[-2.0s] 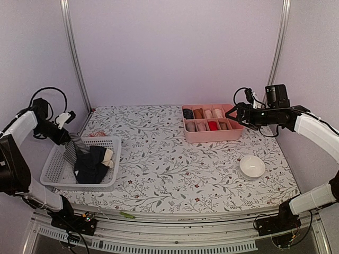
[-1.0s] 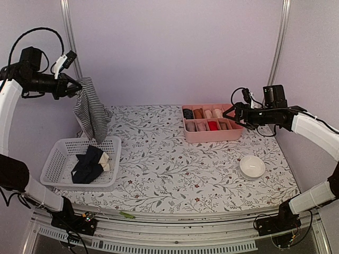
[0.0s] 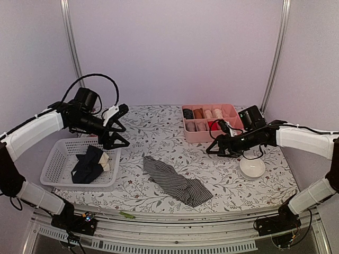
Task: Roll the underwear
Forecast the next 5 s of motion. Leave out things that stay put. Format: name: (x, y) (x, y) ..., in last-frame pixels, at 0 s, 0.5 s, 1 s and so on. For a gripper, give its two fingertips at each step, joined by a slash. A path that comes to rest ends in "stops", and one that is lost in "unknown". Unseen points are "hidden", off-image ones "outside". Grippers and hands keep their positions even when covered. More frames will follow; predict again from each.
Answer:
grey striped underwear: (177, 182) (177, 182) (176, 182) (176, 176) (183, 149) (177, 178) (179, 181) (182, 183) stops
robot's left gripper: (126, 131)/(129, 145) (162, 156)/(162, 168) (169, 169)/(169, 178) (168, 147)/(168, 148) (160, 110)/(160, 112) (144, 154)/(137, 176) (160, 169)/(157, 178) (158, 187)/(156, 193) (156, 139)/(160, 145) (153, 148)/(158, 152) (150, 156)/(155, 158)
robot's right gripper: (207, 151)/(218, 154) (200, 184)/(211, 185) (194, 192)/(204, 192) (198, 182)/(198, 182) (211, 128)/(211, 128) (214, 177)/(226, 178) (192, 176)/(199, 176) (208, 190)/(214, 188) (213, 161)/(222, 162) (215, 167)/(217, 167) (218, 165)/(218, 165)

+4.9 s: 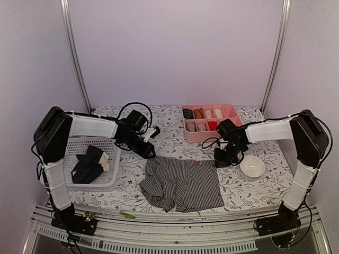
grey striped underwear: (183, 184) (183, 184) (183, 184) (183, 184) (185, 178) (176, 165) (167, 152) (166, 166) (167, 175) (171, 178) (174, 183)
robot's left gripper: (149, 153)/(154, 156) (155, 155)/(155, 155) (149, 149)/(154, 152) (147, 156)/(152, 159) (155, 149)/(155, 149) (147, 99)/(147, 99) (136, 92)/(136, 92) (144, 112)/(154, 121) (138, 115)/(145, 123) (159, 154)/(162, 161) (180, 160)/(181, 165)
robot's right gripper: (217, 166)/(218, 166) (216, 158)/(216, 158) (212, 157)/(218, 158) (212, 162)/(213, 162) (213, 145)/(214, 145) (224, 96)/(224, 96) (211, 124)/(211, 124) (219, 154)/(231, 157) (180, 166)/(185, 165) (195, 188)/(199, 188) (189, 191)/(196, 190)

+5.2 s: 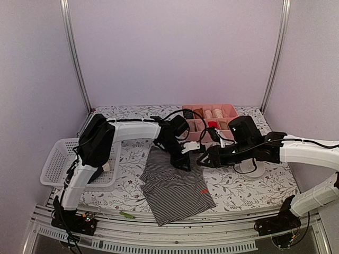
grey striped underwear: (175, 185) (175, 185) (175, 185) (175, 185) (175, 185) (174, 181) (170, 169) (169, 170) (169, 175) (169, 177) (169, 179)
robot's left gripper: (188, 163)/(189, 170) (161, 127)/(163, 133) (153, 133)/(154, 137) (152, 133)/(153, 138) (150, 140)/(152, 144) (154, 150)/(154, 150) (154, 129)/(154, 129) (149, 142)/(149, 142) (148, 165)/(148, 165) (145, 174)/(145, 174) (145, 180)/(145, 180)
robot's right gripper: (198, 162)/(205, 162) (198, 137)/(204, 137) (197, 151)/(203, 149) (196, 152)/(201, 149) (195, 151)/(196, 150) (196, 150)/(196, 150) (197, 132)/(197, 132) (194, 145)/(194, 145) (193, 167)/(194, 167) (195, 175)/(195, 175) (194, 182)/(194, 182)

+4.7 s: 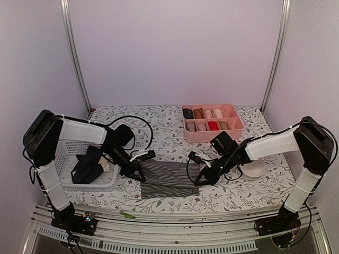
grey striped underwear: (169, 179) (169, 179) (169, 179) (169, 179) (169, 180) (172, 180) (177, 180) (182, 179) (182, 180) (180, 177) (179, 176)
robot's left gripper: (145, 180)/(145, 180) (144, 179)/(144, 179) (145, 189)/(145, 189) (144, 185)/(142, 191) (152, 182)/(151, 186) (156, 192)/(156, 196) (162, 150)/(161, 167) (175, 141)/(177, 152) (165, 160)/(170, 162) (153, 154)/(158, 161) (163, 173)/(162, 180)
robot's right gripper: (196, 183)/(196, 183) (193, 182)/(193, 182) (192, 188)/(192, 188) (192, 191)/(195, 187) (186, 183)/(189, 181) (193, 191)/(196, 188) (193, 170)/(204, 166) (189, 144)/(201, 147) (190, 169)/(202, 175) (189, 165)/(200, 167) (200, 174)/(203, 171)

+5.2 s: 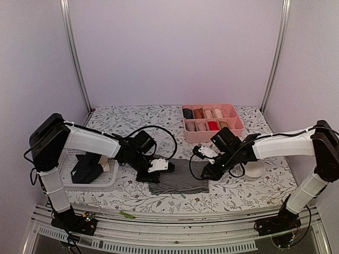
grey striped underwear: (179, 177) (166, 179) (165, 179) (165, 179) (164, 179) (164, 178) (165, 178) (166, 182) (168, 181) (168, 177) (165, 174)
robot's left gripper: (158, 176)/(157, 182) (146, 174)/(144, 183) (145, 169)/(144, 178) (141, 178)/(139, 187) (141, 189)/(139, 197) (141, 189)/(138, 196) (142, 193)/(141, 195) (139, 196)/(139, 196) (144, 188)/(144, 188) (147, 171)/(147, 171) (148, 164)/(148, 164)
robot's right gripper: (202, 177)/(205, 174) (192, 188)/(195, 179) (188, 203)/(190, 193) (188, 195)/(188, 194) (188, 195)/(188, 194) (188, 195)/(188, 195) (188, 195)/(188, 195) (191, 201)/(191, 200) (192, 201)/(192, 200) (193, 186)/(193, 186) (190, 179)/(190, 179)

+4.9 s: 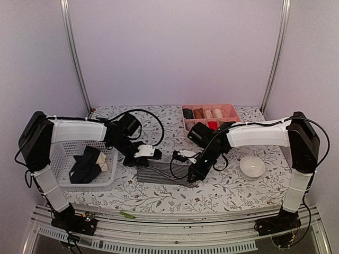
grey striped underwear: (165, 174) (164, 171) (163, 169) (163, 171) (162, 189) (162, 187) (162, 187) (162, 186) (163, 185) (165, 183) (170, 176)
robot's left gripper: (147, 165)/(147, 165) (146, 161)/(146, 161) (144, 161)/(144, 161) (144, 165)/(144, 165) (143, 169)/(143, 169) (143, 171)/(143, 171) (142, 171)/(142, 171) (142, 167)/(141, 171) (142, 158)/(141, 165) (147, 170)/(146, 173) (166, 147)/(165, 154)
robot's right gripper: (190, 180)/(190, 180) (190, 170)/(191, 169) (189, 166)/(189, 165) (190, 174)/(190, 174) (189, 194)/(190, 194) (189, 190)/(190, 189) (191, 189)/(191, 189) (188, 187)/(197, 184) (190, 170)/(201, 168) (203, 156)/(220, 157) (208, 155)/(220, 159)

